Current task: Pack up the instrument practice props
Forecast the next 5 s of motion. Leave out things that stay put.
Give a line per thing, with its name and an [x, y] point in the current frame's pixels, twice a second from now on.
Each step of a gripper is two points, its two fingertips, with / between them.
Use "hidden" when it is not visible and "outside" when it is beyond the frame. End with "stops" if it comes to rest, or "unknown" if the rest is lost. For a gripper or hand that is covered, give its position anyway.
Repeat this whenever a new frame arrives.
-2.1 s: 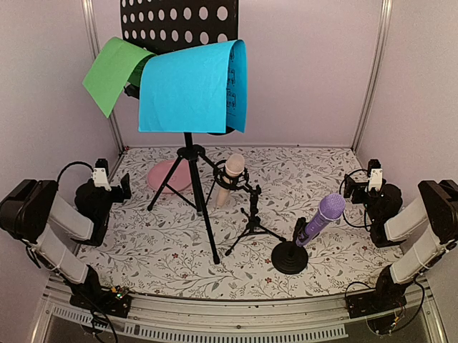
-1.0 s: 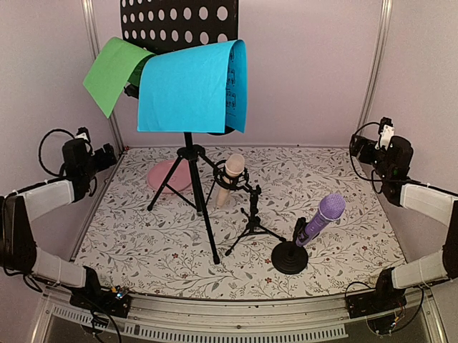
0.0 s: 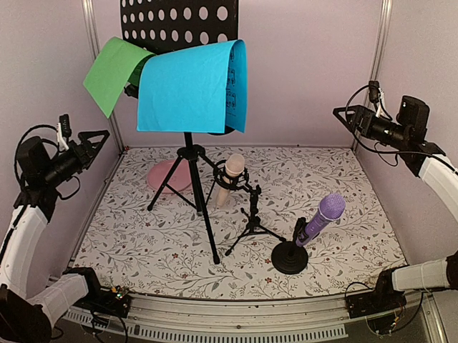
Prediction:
robot's left gripper: [101, 144]/[108, 133] [104, 135]/[100, 124] [98, 125]/[84, 112] [96, 119]/[83, 105] [101, 120]/[89, 106] [102, 124]/[91, 109] [102, 126]/[91, 112] [102, 128]/[92, 113] [102, 129]/[93, 113] [102, 131]/[94, 116] [129, 147]/[130, 142]
robot's right gripper: [335, 112]/[347, 117] [329, 108]/[340, 112] [325, 106]/[336, 109] [317, 87]/[325, 84] [326, 48]/[324, 42] [256, 38]/[267, 25] [225, 17]/[253, 6] [202, 22]/[237, 15] outside [212, 0]/[247, 0] [307, 29]/[331, 34]

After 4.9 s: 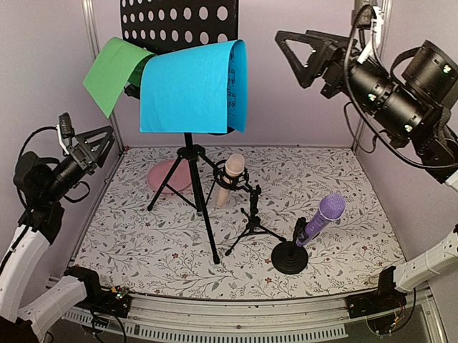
purple microphone: [322, 218] [322, 218] [322, 218] [322, 218] [322, 218] [324, 215] [324, 215] [324, 215] [329, 211] [331, 210] [333, 209]
robot's left gripper: [114, 138]/[113, 129] [190, 187]/[204, 199] [261, 201]/[271, 228] [285, 209]/[288, 233] [294, 214]/[292, 236] [292, 215]/[291, 238] [288, 212]/[289, 235] [302, 201]/[303, 225] [306, 208]/[307, 230] [307, 207]/[308, 228] [307, 212]/[308, 230]
robot's right gripper: [275, 36]/[304, 35] [296, 68]/[327, 66] [311, 100]/[337, 103] [326, 138]/[350, 142] [333, 141]/[356, 146] [328, 144]/[352, 148] [330, 177]/[353, 179] [343, 207]/[368, 210] [337, 234]/[350, 233] [325, 226]/[336, 221] [326, 222]/[333, 211]

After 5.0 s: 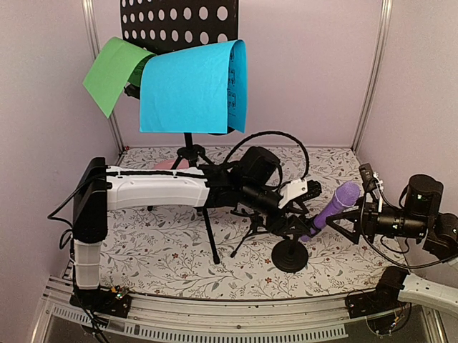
purple microphone: [333, 209] [333, 208] [332, 206] [331, 203] [331, 198] [338, 189] [340, 189] [340, 193] [340, 193] [341, 194] [345, 189]
robot's left gripper: [306, 212]/[307, 231] [305, 214]/[306, 227] [304, 214]/[304, 225] [303, 214]/[303, 227] [294, 204]/[295, 228] [290, 186]/[292, 209] [293, 203]/[294, 222] [305, 211]/[306, 227] [312, 220]/[312, 227] [313, 220]/[313, 226] [315, 214]/[316, 221]
robot's right gripper: [326, 220]/[332, 210] [323, 215]/[330, 203] [319, 209]/[326, 199] [321, 204]/[326, 197] [321, 199]/[325, 190] [327, 185]/[331, 176] [327, 190]/[331, 180] [327, 197]/[330, 186] [327, 197]/[330, 186] [328, 195]/[332, 185] [334, 183]/[341, 178]

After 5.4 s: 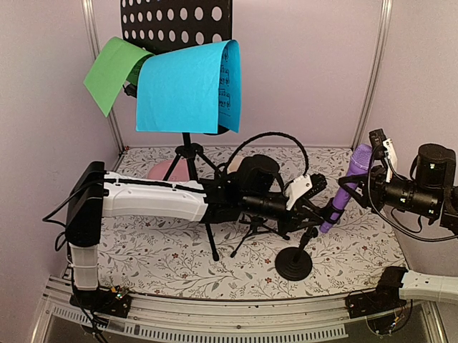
purple microphone: [348, 185] [359, 179] [375, 157] [390, 126] [355, 169] [347, 190] [333, 233] [327, 254] [323, 255] stops
black round-base microphone stand: [302, 248] [304, 245] [305, 242] [299, 244] [296, 242] stops
blue music sheet: [189, 89] [189, 89] [189, 89] [189, 89] [189, 89] [189, 89] [189, 89] [182, 84] [175, 80] [173, 78] [167, 75]
green music sheet: [118, 73] [118, 73] [118, 73] [118, 73] [118, 73] [118, 73] [118, 73] [120, 71] [122, 69] [123, 68] [126, 67]
robot's left gripper: [317, 213]/[319, 219] [323, 209]/[325, 217] [311, 222]/[312, 229] [306, 222]/[308, 229] [296, 224]/[300, 237] [289, 221]/[296, 249] [288, 177]/[304, 207] [278, 168]/[302, 191] [266, 163]/[292, 184] [263, 159]/[290, 178] [262, 152]/[289, 171]
robot's right gripper: [341, 180]/[348, 175] [353, 175]/[360, 170] [377, 131]/[381, 128] [379, 118]/[387, 116] [348, 161]/[358, 160] [338, 184]/[348, 183] [327, 226]/[337, 226] [320, 238]/[329, 239] [315, 232]/[335, 234] [326, 200]/[345, 202] [318, 212]/[327, 204]

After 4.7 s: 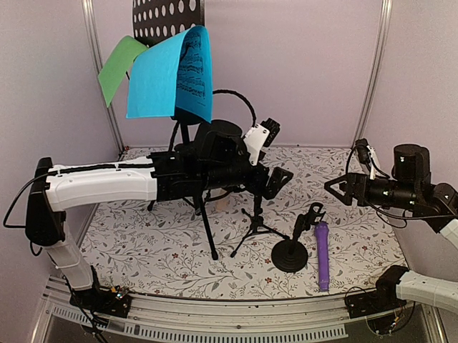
purple microphone: [323, 255] [323, 255] [323, 255] [323, 255] [323, 255] [323, 255] [329, 255] [337, 255] [345, 255] [357, 257] [361, 258]
black round-base microphone stand: [296, 242] [295, 241] [294, 240] [294, 240] [295, 238] [301, 234] [307, 219] [313, 204] [319, 188] [331, 169] [333, 166]
small black tripod microphone stand: [250, 209] [250, 209] [250, 209] [251, 209] [256, 206] [258, 204] stops
beige microphone: [230, 182] [230, 182] [231, 182] [234, 180] [246, 175] [250, 174] stops
blue music sheet: [172, 76] [163, 74] [156, 72] [160, 76] [174, 88] [188, 88] stops
green music sheet: [124, 68] [129, 66] [133, 64] [131, 66] [123, 70] [117, 71] stops
robot's left gripper: [263, 155]/[290, 174] [257, 152]/[283, 172] [245, 150]/[270, 169] [247, 157]/[270, 179] [246, 171]/[268, 193] [250, 180]/[273, 202] [246, 182]/[271, 202] [248, 187]/[273, 207] stops
robot's right gripper: [325, 186]/[340, 187] [309, 230]/[318, 220] [288, 256]/[304, 246] [289, 245]/[304, 238] [292, 236]/[295, 234] [299, 231]/[303, 229] [291, 235]/[294, 233] [309, 215]/[313, 214] [320, 182]/[323, 182] [337, 164]/[340, 164] [333, 157]/[337, 157]

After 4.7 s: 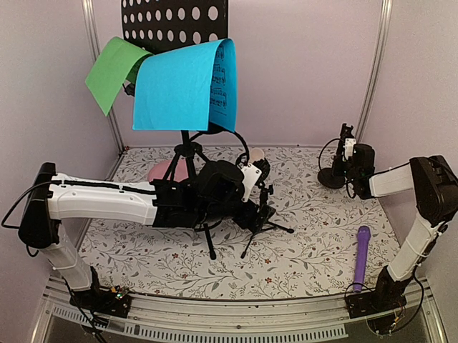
black round-base microphone stand: [336, 162] [331, 168] [327, 171] stops
small black tripod microphone stand: [260, 204] [260, 204] [260, 204] [260, 204] [260, 204] [260, 204] [260, 204] [260, 204] [263, 211] [270, 221] [285, 234]
beige microphone: [251, 172] [251, 172] [251, 172] [251, 172] [251, 172] [251, 172] [251, 172] [251, 172] [268, 178] [288, 188] [309, 205]
robot's left gripper: [248, 192]/[274, 211] [248, 187]/[274, 208] [249, 185]/[274, 206] [246, 188]/[271, 209] [242, 188]/[269, 209] [243, 183]/[272, 198] [255, 199]/[282, 206] [252, 200]/[270, 204] [257, 207]/[262, 209] [258, 217]/[263, 221] [274, 229]/[278, 233]
robot's right gripper: [336, 157]/[340, 157] [332, 163]/[336, 163] [320, 169]/[329, 171] [316, 177]/[337, 182] [319, 167]/[343, 175] [333, 161]/[356, 175] [328, 167]/[350, 180] [327, 168]/[348, 179] [325, 170]/[346, 179] [326, 173]/[348, 175] [331, 172]/[349, 169]

